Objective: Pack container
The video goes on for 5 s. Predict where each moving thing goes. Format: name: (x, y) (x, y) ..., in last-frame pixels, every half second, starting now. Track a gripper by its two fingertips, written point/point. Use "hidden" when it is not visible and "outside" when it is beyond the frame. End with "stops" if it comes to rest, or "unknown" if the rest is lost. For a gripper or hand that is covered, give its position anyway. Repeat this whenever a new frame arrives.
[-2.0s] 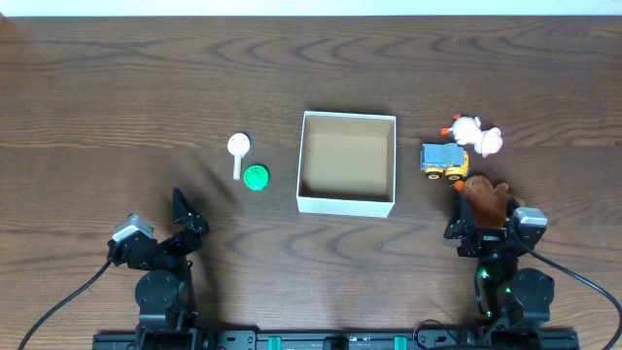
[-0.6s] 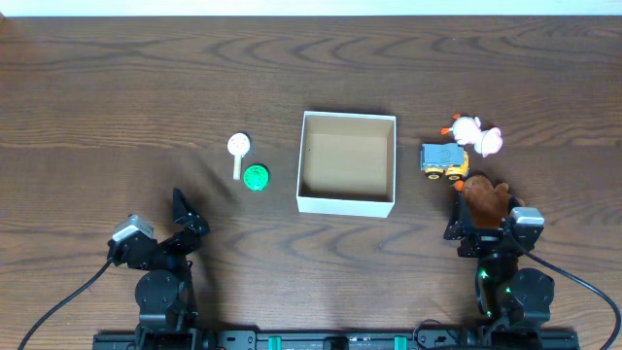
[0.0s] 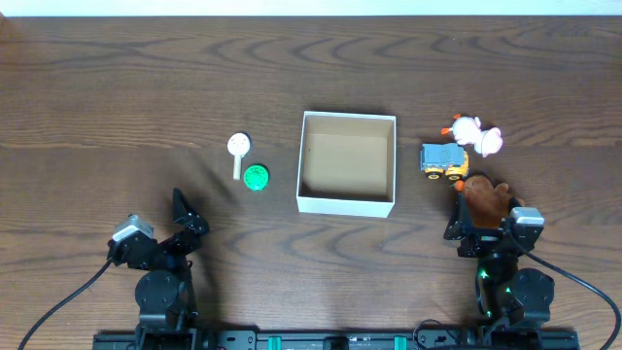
left gripper: (132, 217)/(177, 190) (132, 217)/(177, 190) (132, 217)/(177, 190) (134, 216)/(179, 190) (142, 204)/(190, 186) (154, 165)/(208, 160) (183, 147)/(238, 145) (195, 139)/(250, 139) stops
right gripper: (460, 193)/(512, 196) (460, 193)/(512, 196) (460, 193)/(512, 196) (460, 193)/(512, 196) (460, 193)/(512, 196) (460, 193)/(512, 196) (460, 193)/(512, 196) (460, 193)/(512, 196) (460, 193)/(513, 196) (465, 183)/(519, 185) (466, 154)/(514, 148)

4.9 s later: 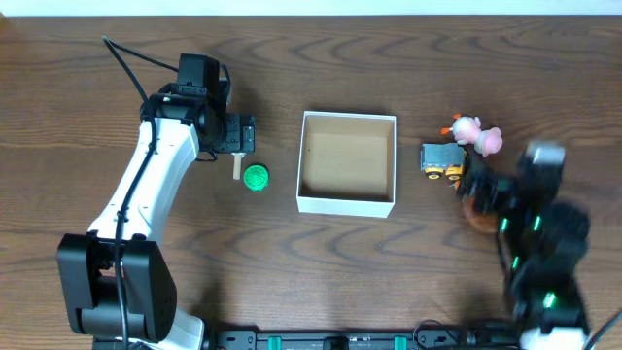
grey and yellow toy truck: (444, 161) (444, 161) (444, 161) (444, 161) (444, 162) (443, 162) (442, 162) (444, 147) (425, 107) (342, 115) (340, 154)
right gripper: (472, 156)/(525, 157) (442, 146)/(471, 109) (439, 172)/(466, 131) (453, 164)/(474, 121) (453, 164)/(471, 126) (448, 166)/(462, 136) (442, 168)/(453, 145) (445, 153)/(455, 130) (431, 116)/(440, 92) (353, 130)/(358, 105) (345, 159)/(350, 135)

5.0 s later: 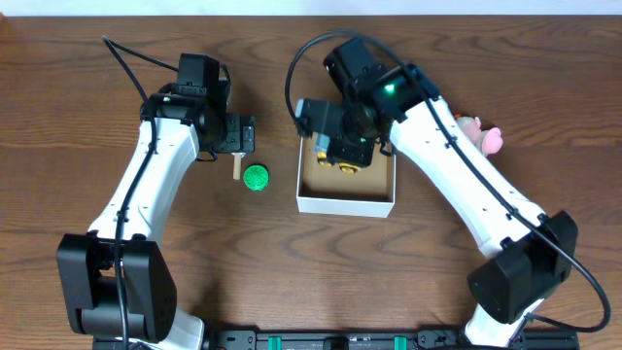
grey and yellow toy truck: (340, 154) (344, 166) (348, 172) (353, 178) (356, 180) stops
right gripper: (345, 159)/(350, 135) (348, 172)/(353, 148) (352, 178)/(356, 153) (355, 183)/(359, 159) (358, 186)/(362, 162) (362, 188)/(367, 164) (364, 189)/(370, 163) (359, 181)/(367, 148) (390, 146)/(407, 106) (465, 158)/(488, 121) (472, 184)/(491, 157)

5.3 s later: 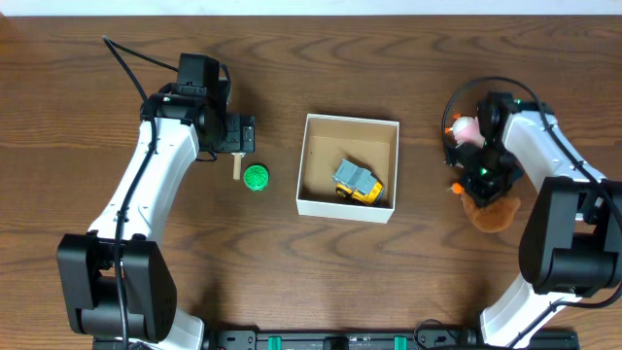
brown plush animal: (488, 204) (426, 131) (374, 130) (368, 143) (371, 138) (368, 143) (364, 149) stops
right gripper: (476, 199)/(493, 179) (422, 141)/(433, 120) (376, 144)/(382, 121) (372, 153)/(375, 130) (376, 149)/(379, 126) (371, 157)/(377, 130) (370, 156)/(379, 120) (398, 120)/(414, 82) (471, 110)/(504, 83) (490, 144)/(522, 113) (481, 158)/(502, 126)

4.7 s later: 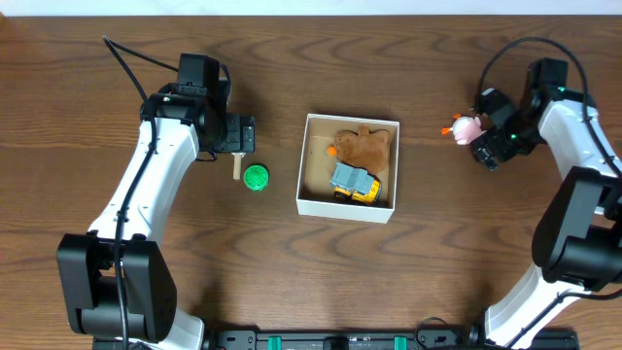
pink toy duck: (475, 135) (473, 133) (452, 113) (408, 86) (369, 90) (330, 93) (313, 122) (316, 144) (317, 151) (316, 153) (315, 158)
right gripper: (481, 162)/(506, 124) (481, 156)/(500, 127) (463, 133)/(476, 110) (418, 107)/(431, 85) (374, 111)/(392, 95) (330, 115)/(353, 104) (314, 138)/(337, 129) (309, 158)/(332, 151) (307, 162)/(331, 156) (306, 164)/(330, 157) (308, 168)/(333, 159)

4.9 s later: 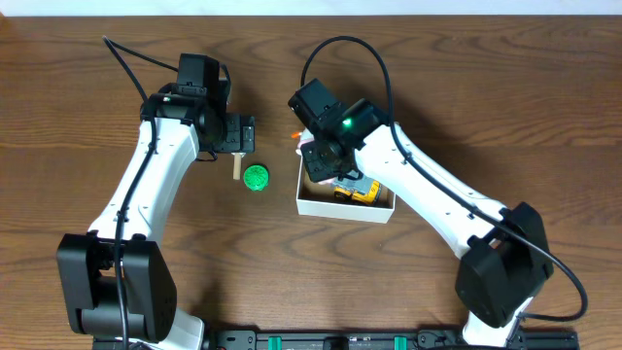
pink toy duck: (315, 157) (314, 163) (316, 171) (321, 179) stops
left gripper: (195, 139)/(250, 139) (195, 139)/(250, 139) (195, 139)/(250, 139) (195, 139)/(250, 139) (195, 139)/(250, 139) (195, 139)/(250, 139) (195, 139)/(250, 139) (196, 136)/(250, 136) (199, 137)/(253, 137) (214, 150)/(267, 150) (236, 168)/(278, 168)
right gripper: (309, 167)/(333, 158) (306, 171)/(330, 163) (303, 177)/(334, 167) (300, 176)/(341, 163) (343, 143)/(386, 137) (441, 94)/(485, 105) (468, 89)/(512, 105) stops

